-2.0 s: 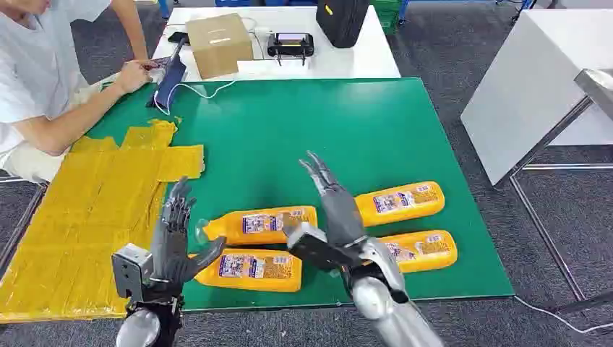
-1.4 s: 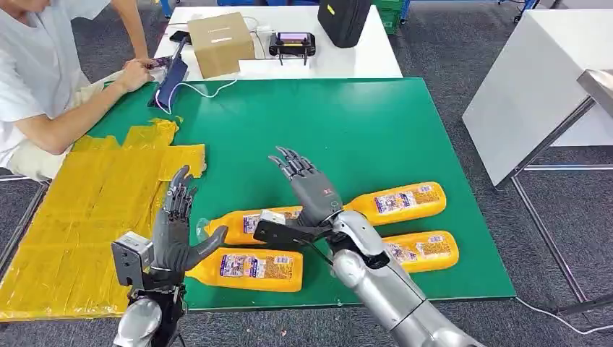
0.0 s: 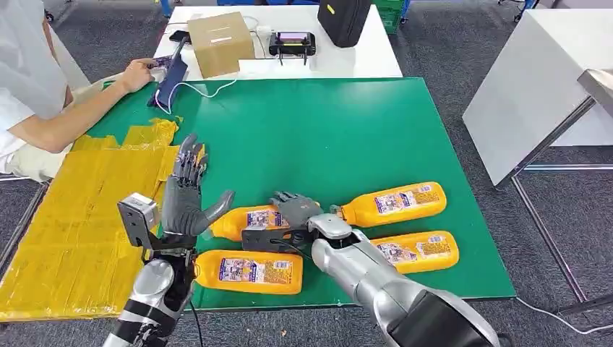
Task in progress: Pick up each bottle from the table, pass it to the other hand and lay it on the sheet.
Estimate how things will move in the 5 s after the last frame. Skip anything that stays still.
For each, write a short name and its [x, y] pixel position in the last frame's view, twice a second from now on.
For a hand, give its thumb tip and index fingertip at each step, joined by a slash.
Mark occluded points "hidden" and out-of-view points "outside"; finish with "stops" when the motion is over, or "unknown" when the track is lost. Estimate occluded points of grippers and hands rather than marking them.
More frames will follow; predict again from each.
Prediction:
orange detergent bottle: [264, 222] [264, 222] [267, 221] [289, 195] [293, 186] [318, 144] [350, 155] [236, 194] [213, 204] [215, 209] [200, 200]
orange detergent bottle: [392, 205] [392, 205] [392, 205] [405, 205] stops
left robot hand: [234, 192]/[204, 145] [236, 193]/[205, 147] [238, 192]/[207, 147] [239, 201]/[214, 163] [240, 203]/[214, 166] [233, 217]/[204, 173] [225, 227]/[193, 179] [229, 225]/[195, 163] [231, 224]/[197, 160] [229, 220]/[213, 169] [216, 210]/[200, 163]
right robot hand: [278, 239]/[269, 199] [278, 239]/[270, 199] [285, 239]/[278, 198] [302, 216]/[306, 175] [308, 210]/[313, 170] [328, 183]/[350, 143] [335, 197]/[380, 164] [251, 240]/[268, 192] [233, 251]/[245, 200] [233, 255]/[246, 203] [249, 257]/[264, 197]

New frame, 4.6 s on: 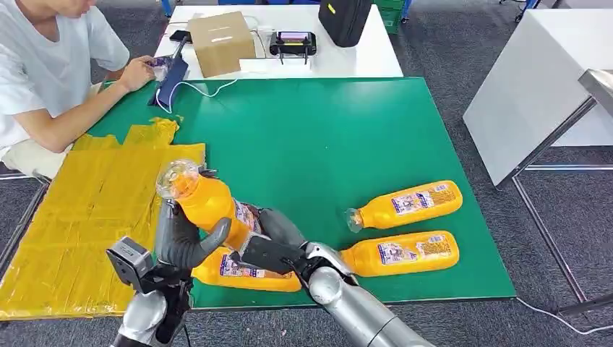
orange detergent bottle: [216, 210] [196, 197] [177, 184] [157, 173] [143, 181] [169, 212] stops
orange detergent bottle: [242, 269] [242, 269] [241, 269] [240, 268] [240, 268] [240, 268] [240, 267] [240, 267] [242, 266] [244, 256] [246, 235]
left robot hand: [229, 220]/[216, 172] [213, 207]/[196, 161] [197, 195]/[176, 151] [183, 185]/[165, 142] [183, 193]/[190, 151] [205, 225]/[216, 187] [209, 219]/[211, 171] [216, 205]/[194, 150] [221, 202]/[177, 151] [227, 208]/[177, 154] [234, 210]/[181, 155]
right robot hand: [234, 256]/[246, 204] [253, 257]/[268, 196] [272, 258]/[291, 187] [286, 260]/[305, 182] [273, 270]/[277, 194] [250, 284]/[226, 220] [254, 284]/[228, 225] [261, 292]/[240, 240] [267, 294]/[247, 247] [269, 283]/[252, 236] [268, 267]/[260, 220]

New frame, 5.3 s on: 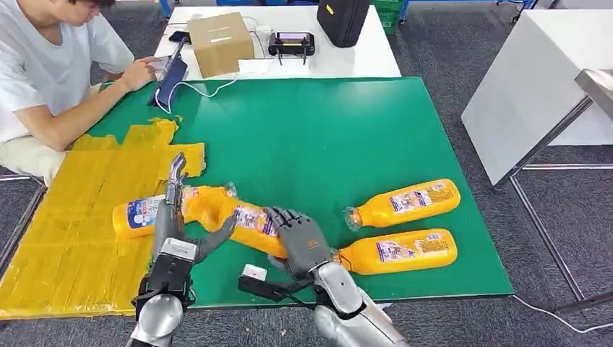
orange detergent bottle: [171, 211] [171, 211] [171, 211] [172, 203] [174, 182] [176, 161] [195, 87] [198, 82] [209, 81] stops
orange detergent bottle: [247, 222] [343, 165] [343, 155] [250, 198] [233, 215] [216, 233] [217, 233] [220, 233] [220, 233] [221, 232] [189, 204]
left robot hand: [238, 212]/[184, 156] [242, 228]/[200, 167] [254, 248]/[232, 189] [256, 258]/[242, 194] [250, 256]/[239, 189] [245, 254]/[237, 185] [245, 254]/[237, 186] [248, 252]/[239, 191] [250, 251]/[239, 199] [251, 248]/[239, 203] [222, 218]/[188, 182]
right robot hand: [268, 257]/[265, 210] [337, 212]/[380, 169] [335, 204]/[380, 164] [270, 242]/[285, 188] [257, 256]/[262, 199] [243, 269]/[239, 211] [243, 269]/[239, 211] [242, 270]/[239, 212] [241, 270]/[240, 212] [238, 274]/[243, 214] [290, 253]/[316, 193]
human hand on the left: [147, 62]/[164, 59] [146, 63]/[159, 62] [142, 59]/[152, 57] [137, 63]/[142, 64] [148, 103]/[154, 122] [159, 144]/[167, 179] [183, 94]/[211, 112] [157, 64]/[172, 64] [145, 58]/[157, 56] [145, 60]/[159, 61] [145, 59]/[161, 62]

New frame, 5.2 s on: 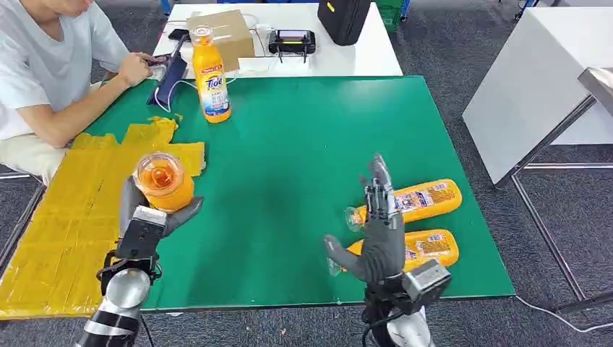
orange detergent bottle: [167, 186] [162, 189] [160, 207] [174, 203] [183, 199] [183, 204] [184, 196] [180, 154] [175, 112] [177, 92] [179, 93]
left robot hand: [202, 198]/[153, 169] [186, 207]/[184, 163] [182, 226]/[187, 188] [195, 228]/[193, 177] [204, 216]/[192, 165] [202, 201]/[167, 148] [198, 201]/[141, 148] [205, 203]/[149, 147] [213, 204]/[157, 146] [216, 205]/[160, 146] [226, 208]/[174, 150]
right robot hand: [326, 238]/[364, 178] [334, 227]/[380, 161] [314, 216]/[335, 143] [328, 196]/[329, 131] [349, 195]/[341, 136] [400, 211]/[388, 158] [457, 232]/[452, 181] [442, 228]/[437, 179] [427, 223]/[422, 176] [420, 221]/[415, 176] [425, 221]/[419, 183]
human hand on the left: [145, 58]/[160, 60] [144, 61]/[154, 61] [146, 63]/[157, 64] [143, 61]/[151, 69] [144, 60]/[154, 64] [138, 56]/[147, 51] [126, 51]/[133, 42] [146, 77]/[160, 77] [165, 102]/[187, 112] [164, 107]/[182, 119] [149, 79]/[157, 86]

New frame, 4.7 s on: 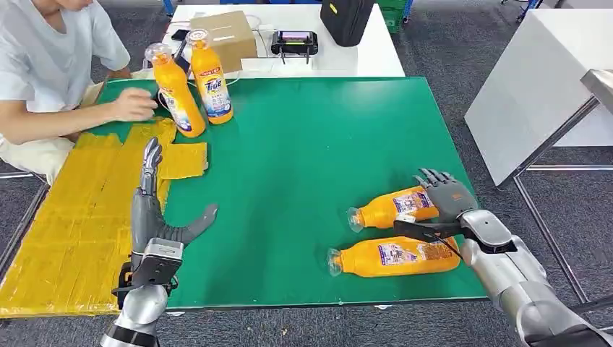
orange detergent bottle: [409, 205] [413, 205] [415, 205] [416, 205] [349, 168] [325, 172] [302, 176] [266, 189] [222, 210] stops
left robot hand: [216, 205]/[160, 147] [232, 210]/[184, 152] [240, 213]/[195, 154] [241, 215]/[197, 154] [251, 236]/[216, 171] [258, 240]/[227, 176] [264, 245]/[239, 181] [264, 243]/[243, 177] [255, 232]/[236, 162] [253, 231]/[237, 164] [255, 231]/[240, 177]
right robot hand: [420, 221]/[415, 176] [427, 221]/[422, 188] [431, 220]/[426, 192] [431, 220]/[426, 192] [365, 197]/[369, 151] [343, 203]/[347, 156] [321, 209]/[325, 160] [288, 223]/[288, 172] [246, 244]/[239, 189] stops
human hand on the left: [150, 95]/[157, 104] [147, 69]/[156, 74] [147, 63]/[156, 67] [148, 64]/[158, 67] [147, 61]/[156, 64] stops

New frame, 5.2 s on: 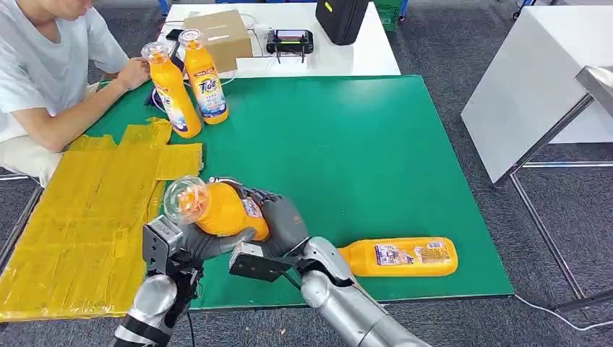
orange detergent bottle: [221, 209] [222, 209] [222, 204] [216, 171] [157, 179] [143, 196] [148, 195] stops
left robot hand: [256, 231]/[241, 184] [256, 231]/[242, 184] [255, 226]/[240, 179] [246, 188]/[213, 142] [188, 191]/[183, 155] [173, 206]/[170, 167] [179, 197]/[162, 156] [173, 187]/[138, 140] [176, 190]/[132, 138] [192, 200]/[147, 147] [201, 205]/[156, 152]
right robot hand: [246, 244]/[239, 188] [246, 244]/[241, 188] [247, 244]/[246, 186] [256, 239]/[271, 168] [303, 227]/[349, 156] [317, 221]/[366, 151] [319, 237]/[334, 172] [345, 269]/[335, 211] [374, 281]/[363, 227] [394, 274]/[387, 221] [406, 270]/[402, 218]
human hand on the left: [142, 61]/[151, 64] [140, 56]/[148, 53] [131, 48]/[137, 41] [73, 19]/[82, 16] [114, 53]/[117, 36] [126, 61]/[124, 36] [106, 35]/[114, 23] [83, 18]/[93, 13] [89, 27]/[97, 23] [115, 47]/[123, 47] [130, 59]/[139, 60]

